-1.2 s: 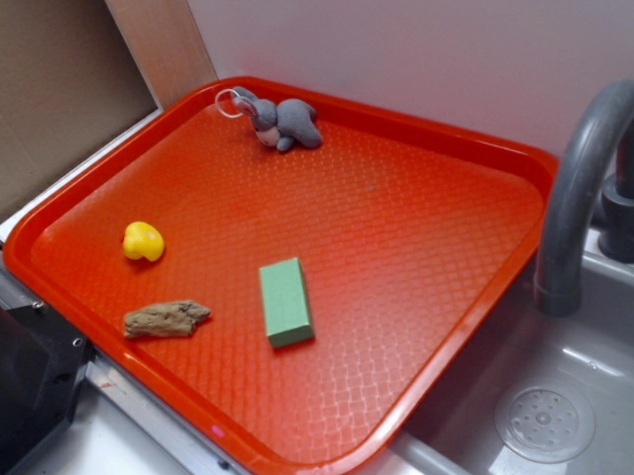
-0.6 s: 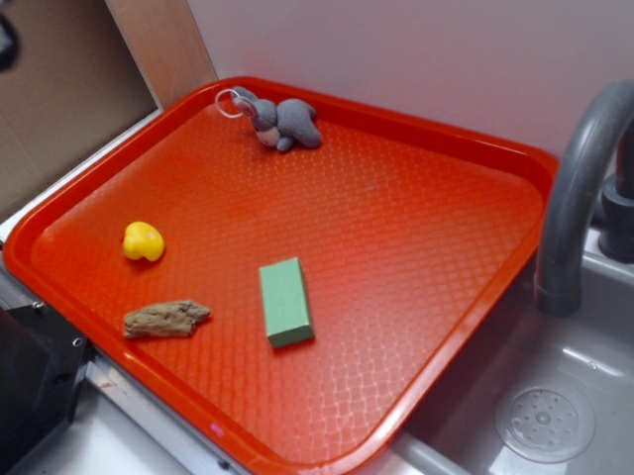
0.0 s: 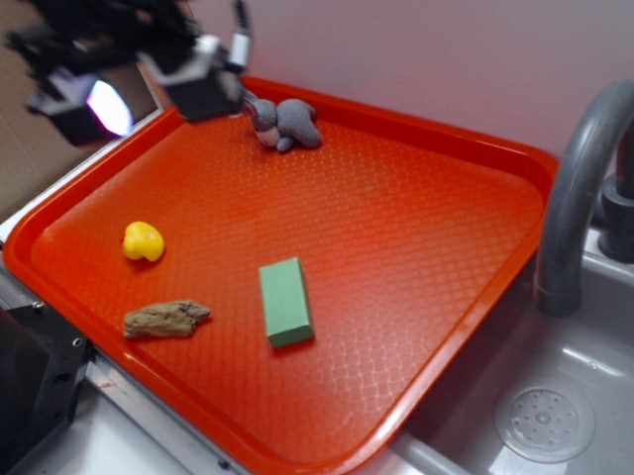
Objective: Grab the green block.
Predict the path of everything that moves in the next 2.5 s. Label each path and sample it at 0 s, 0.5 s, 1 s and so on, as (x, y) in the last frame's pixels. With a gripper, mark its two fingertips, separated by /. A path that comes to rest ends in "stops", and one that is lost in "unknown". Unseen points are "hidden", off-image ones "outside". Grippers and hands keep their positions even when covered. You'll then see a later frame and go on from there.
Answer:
green block: (286, 303) (286, 303) (286, 303) (277, 304) (261, 307) (220, 192)
robot's right gripper: (125, 128)/(214, 110) (219, 229)/(310, 213) (249, 297)/(335, 292) (269, 305)/(345, 301) (263, 291)/(320, 294) (209, 148)/(253, 151)

